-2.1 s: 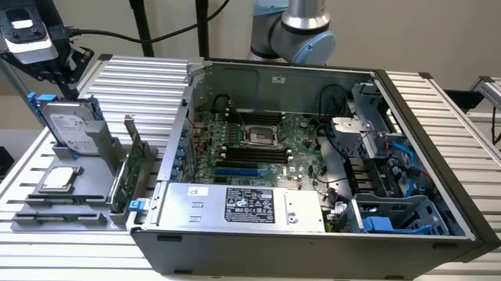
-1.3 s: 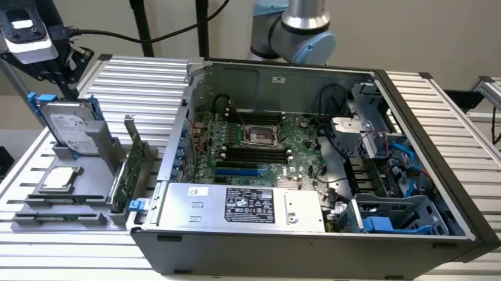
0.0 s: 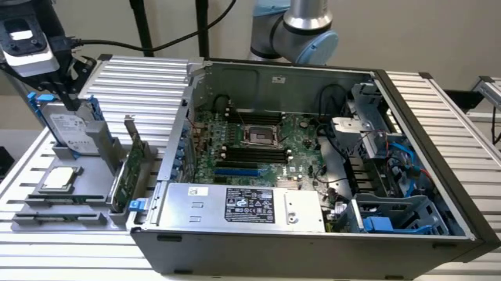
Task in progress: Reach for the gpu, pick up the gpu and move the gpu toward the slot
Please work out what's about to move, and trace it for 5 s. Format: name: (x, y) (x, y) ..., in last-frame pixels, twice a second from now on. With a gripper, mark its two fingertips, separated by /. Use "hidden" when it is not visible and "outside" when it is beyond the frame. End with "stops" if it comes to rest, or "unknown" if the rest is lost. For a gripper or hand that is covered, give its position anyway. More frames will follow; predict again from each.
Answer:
black two-finger gripper: (70, 110)/(77, 108) (77, 116)/(84, 114) (85, 122)/(91, 120) (93, 128)/(99, 127) (100, 135)/(106, 133) (102, 138)/(108, 137) (103, 139)/(108, 137) (102, 139)/(109, 138) (99, 139)/(110, 138) (93, 138)/(114, 139) (90, 138)/(116, 139)

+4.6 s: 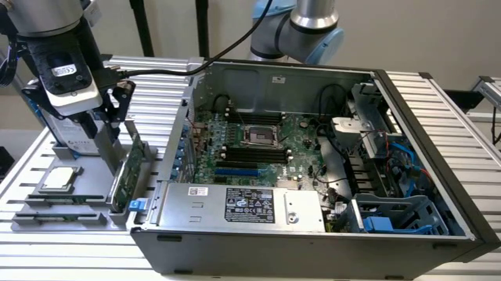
black two-finger gripper: (92, 138)/(115, 139) (90, 138)/(117, 139) (89, 137)/(117, 139) (89, 138)/(117, 139) (89, 139)/(117, 140) (89, 140)/(117, 141) (89, 140)/(117, 142) (89, 141)/(117, 143) (89, 143)/(117, 145) (90, 146)/(118, 148) (92, 149)/(119, 150)

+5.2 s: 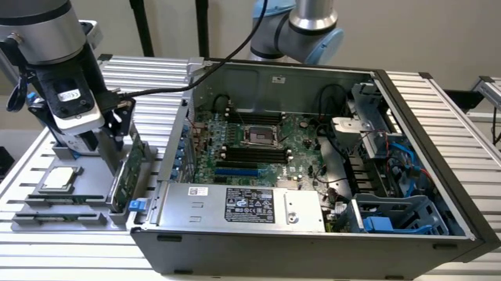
black two-finger gripper: (92, 150)/(120, 151) (95, 154)/(122, 155) (97, 158)/(125, 159) (100, 161)/(126, 162) (102, 164)/(128, 165) (104, 167)/(130, 167) (106, 169)/(132, 169) (108, 172)/(133, 172) stops

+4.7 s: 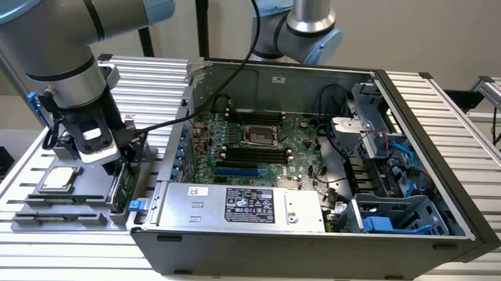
black two-finger gripper: (110, 174)/(134, 173) (111, 174)/(133, 173) (113, 174)/(131, 173) (116, 175)/(128, 173) (117, 175)/(128, 173) (117, 175)/(128, 173) (116, 174)/(127, 173) (115, 172)/(126, 171) (113, 170)/(124, 169) (111, 168)/(123, 167) (110, 166)/(121, 165)

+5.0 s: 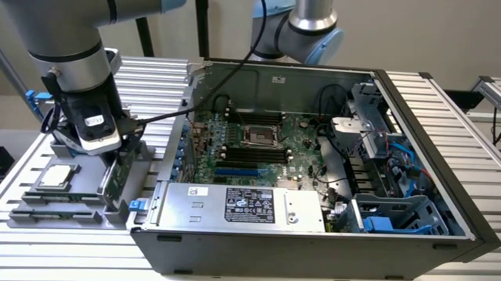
green graphics card: (119, 170) (116, 164) (114, 157) (111, 148) (110, 140) (114, 131) (121, 122) (132, 113) (144, 105) (160, 103) (177, 104)
black two-finger gripper: (110, 166)/(121, 165) (107, 159)/(119, 158) (105, 150)/(117, 150) (103, 140)/(116, 140) (102, 131)/(115, 130) (106, 120)/(120, 120) (113, 109)/(128, 109) (124, 97)/(139, 98) (137, 86)/(153, 87) (154, 84)/(169, 87) (172, 84)/(186, 87)

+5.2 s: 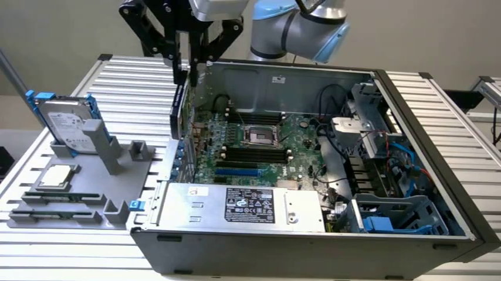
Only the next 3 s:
green graphics card: (183, 104) (200, 105) (217, 106) (235, 106) (252, 107) (262, 107) (268, 108)
black two-finger gripper: (179, 84)/(193, 87) (197, 85)/(211, 87) (214, 85)/(228, 87) (231, 87)/(245, 88) (248, 88)/(262, 90) (257, 89)/(272, 91) (263, 90)/(277, 92)

